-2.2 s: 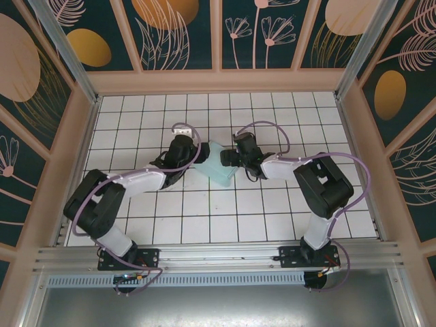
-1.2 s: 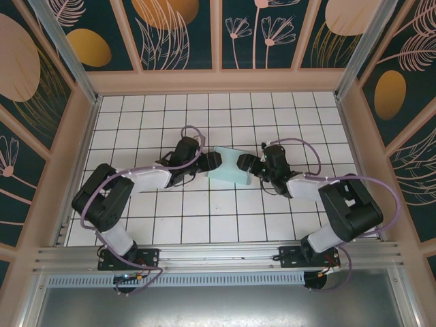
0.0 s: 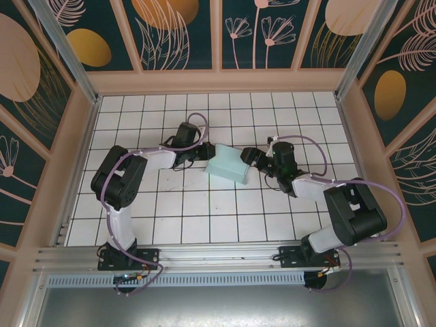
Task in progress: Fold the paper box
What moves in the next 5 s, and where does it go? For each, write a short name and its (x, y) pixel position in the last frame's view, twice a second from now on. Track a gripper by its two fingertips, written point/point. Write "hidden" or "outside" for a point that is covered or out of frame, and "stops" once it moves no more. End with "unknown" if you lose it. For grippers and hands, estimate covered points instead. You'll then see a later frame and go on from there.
light blue paper box: (228, 163) (227, 162) (227, 161) (226, 160) (227, 158) (239, 142) (244, 136) (242, 141) (242, 142) (240, 145) (237, 157)
robot's left gripper: (212, 152)/(214, 152) (214, 151)/(214, 151) (212, 151)/(212, 151) (212, 150)/(212, 150) (205, 154)/(211, 153) (192, 139)/(212, 151) (207, 143)/(222, 161) (216, 141)/(224, 151) (220, 145)/(223, 150) (217, 149)/(221, 156) (209, 166)/(213, 173)
robot's right gripper: (243, 152)/(256, 159) (240, 155)/(251, 163) (243, 155)/(254, 163) (240, 155)/(252, 163) (238, 153)/(243, 157) (252, 138)/(256, 143) (260, 131)/(261, 135) (257, 136)/(258, 140) (257, 136)/(258, 141) (268, 133)/(276, 140) (262, 141)/(277, 138)

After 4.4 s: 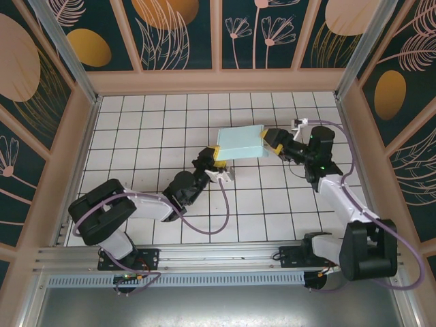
light blue paper box: (240, 142) (237, 155) (234, 167) (234, 171) (235, 171) (236, 170) (236, 168) (236, 169) (233, 170) stops
robot's left gripper: (219, 148)/(223, 154) (209, 162)/(214, 169) (208, 175)/(211, 182) (214, 171)/(217, 179) (214, 171)/(217, 179) (215, 170)/(218, 178) (216, 169)/(219, 176) (216, 167)/(220, 178) (207, 150)/(223, 169) (198, 161)/(212, 167) (212, 165)/(215, 166)
robot's right gripper: (262, 134)/(268, 142) (269, 137)/(283, 138) (248, 153)/(262, 146) (249, 162)/(255, 158) (254, 163)/(256, 162) stops

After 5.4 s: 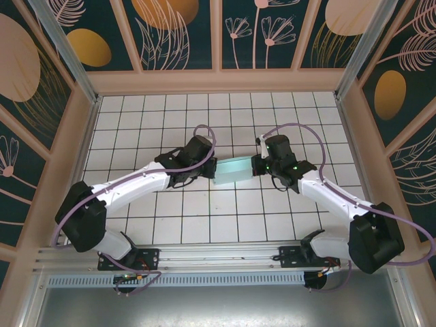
light blue paper box: (233, 170) (234, 170) (234, 169) (235, 168) (237, 170) (239, 171) stops
robot's left gripper: (212, 165)/(213, 165) (213, 164)/(213, 164) (215, 163)/(215, 163) (216, 161)/(216, 161) (216, 164)/(216, 164) (218, 167)/(218, 167) (223, 168)/(223, 168) (222, 170)/(225, 170) (207, 165)/(225, 166) (211, 171)/(225, 169) (217, 173)/(224, 171)
robot's right gripper: (254, 160)/(254, 160) (254, 160)/(254, 160) (255, 159)/(255, 159) (256, 160)/(256, 160) (256, 163)/(256, 163) (253, 166)/(259, 165) (248, 154)/(265, 151) (248, 160)/(264, 160) (248, 159)/(263, 159) (249, 160)/(264, 160) (251, 163)/(264, 164)

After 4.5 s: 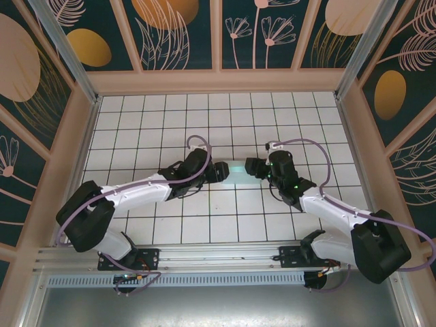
robot's left gripper: (211, 170)/(225, 168) (217, 173)/(224, 171) (214, 176)/(225, 174) (208, 167)/(221, 163) (211, 171)/(229, 169) (221, 181)/(230, 180) (223, 180)/(231, 179) (223, 180)/(231, 179) (224, 179)/(231, 178) (215, 163)/(235, 168) (236, 146)/(250, 163)
robot's right gripper: (249, 160)/(264, 160) (251, 163)/(264, 164) (258, 162)/(265, 164) (260, 160)/(261, 160) (259, 160)/(262, 161) (256, 160)/(263, 162) (262, 164)/(266, 166) (263, 162)/(265, 163) (261, 162)/(264, 163) (262, 160)/(272, 163) (272, 156)/(282, 160)

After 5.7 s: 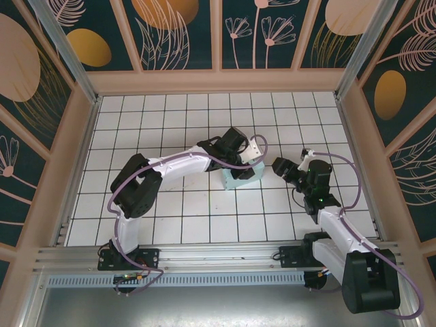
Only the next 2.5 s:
light blue paper box: (243, 174) (230, 166) (218, 159) (212, 156) stops
robot's left gripper: (248, 164)/(251, 172) (230, 149)/(235, 156) (208, 138)/(220, 151) (159, 126)/(184, 129) (122, 155)/(146, 152) (119, 148)/(144, 145)
robot's right gripper: (275, 160)/(285, 164) (275, 160)/(285, 165) (275, 160)/(285, 165) (279, 148)/(297, 152) (296, 148)/(319, 153) (297, 148)/(320, 152)

